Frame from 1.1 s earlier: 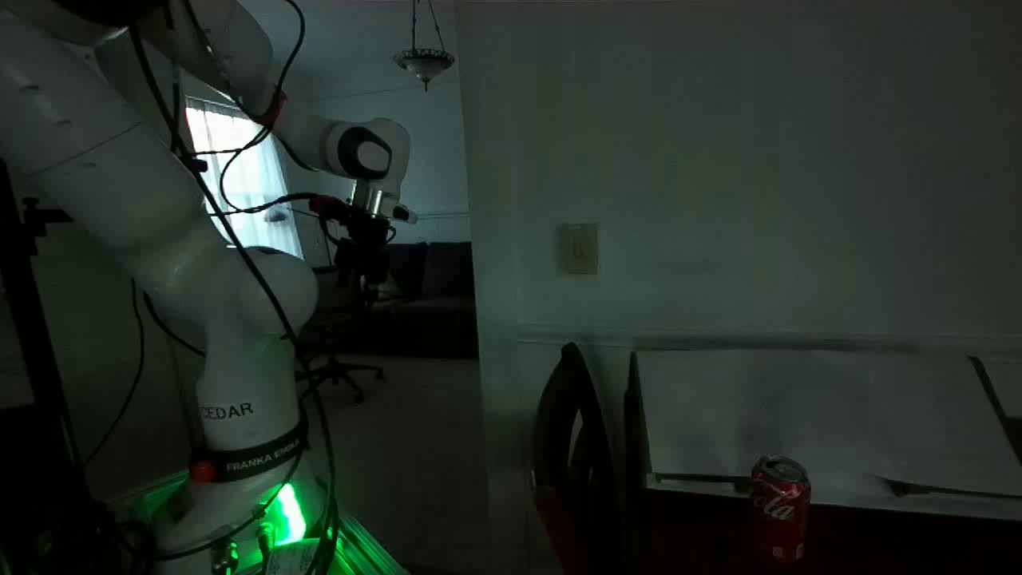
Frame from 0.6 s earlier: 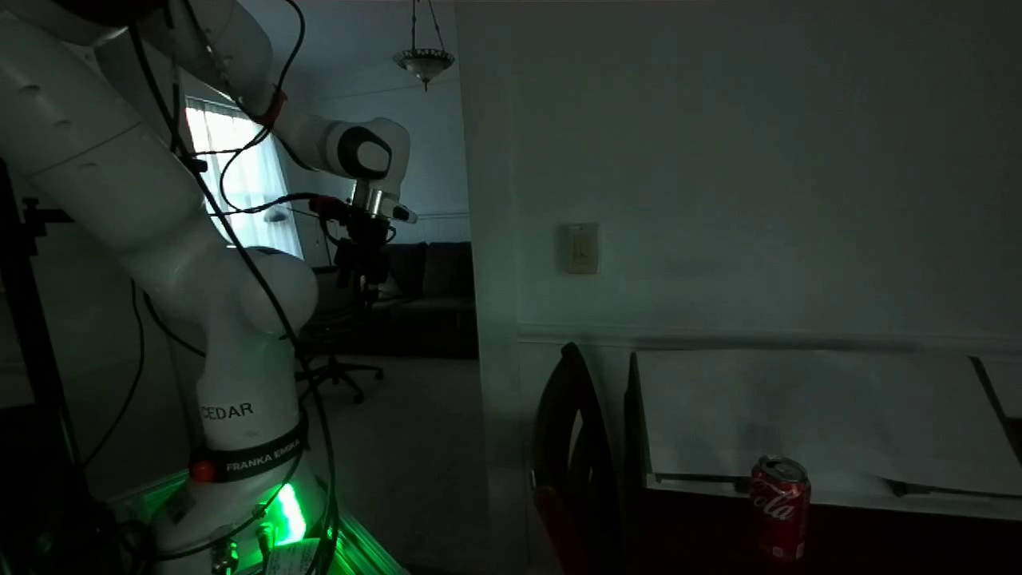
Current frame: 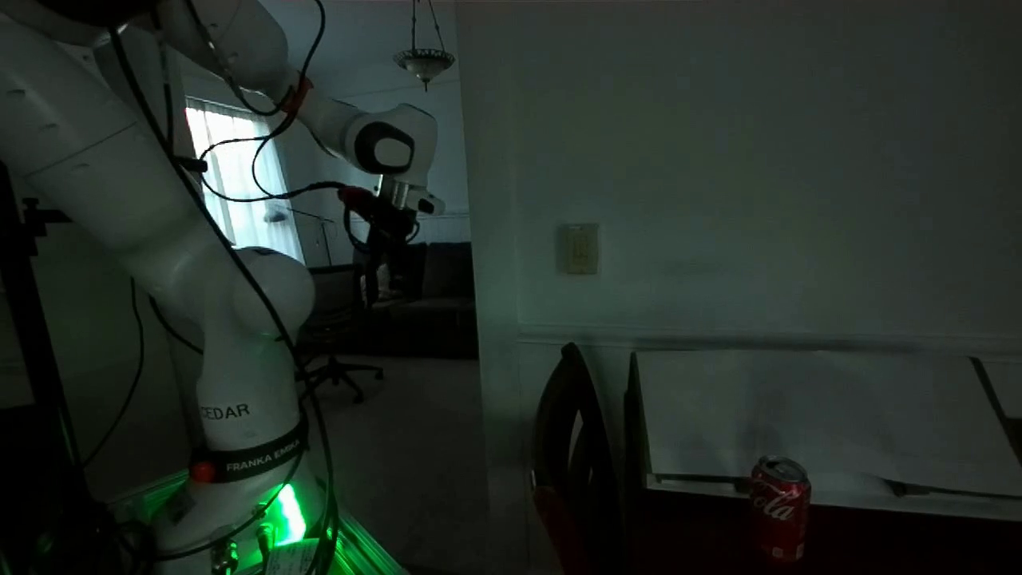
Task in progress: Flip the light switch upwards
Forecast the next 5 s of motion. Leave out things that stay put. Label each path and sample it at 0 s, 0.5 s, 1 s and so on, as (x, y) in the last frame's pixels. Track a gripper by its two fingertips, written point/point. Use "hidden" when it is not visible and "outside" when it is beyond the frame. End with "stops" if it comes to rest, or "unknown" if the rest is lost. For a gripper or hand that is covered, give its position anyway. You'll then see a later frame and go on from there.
gripper: (394, 288)/(375, 271) (457, 279)/(445, 255) (511, 253)/(507, 242) (555, 259)/(555, 257) (561, 265)/(560, 262) (556, 267)/(556, 265) (573, 267)/(573, 265) (578, 268)/(578, 266) (577, 264)/(577, 262) stops

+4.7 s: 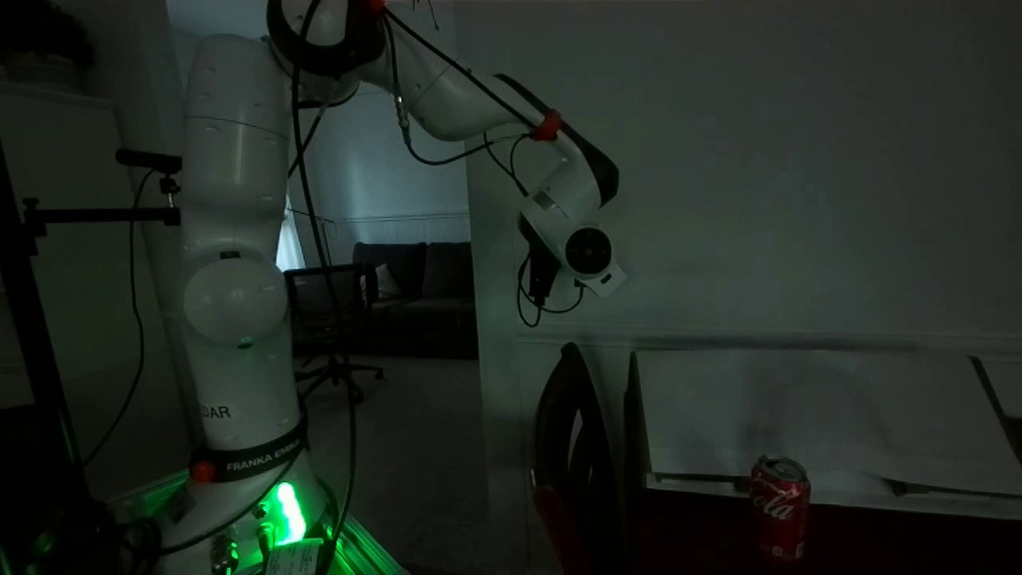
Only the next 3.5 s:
gripper: (577, 262)/(577, 259) (577, 254)/(577, 252) (577, 252)/(577, 250) (578, 248)/(578, 245) (562, 241)/(559, 232) (537, 213)/(516, 198) (534, 178)/(502, 172) (534, 180)/(502, 173)

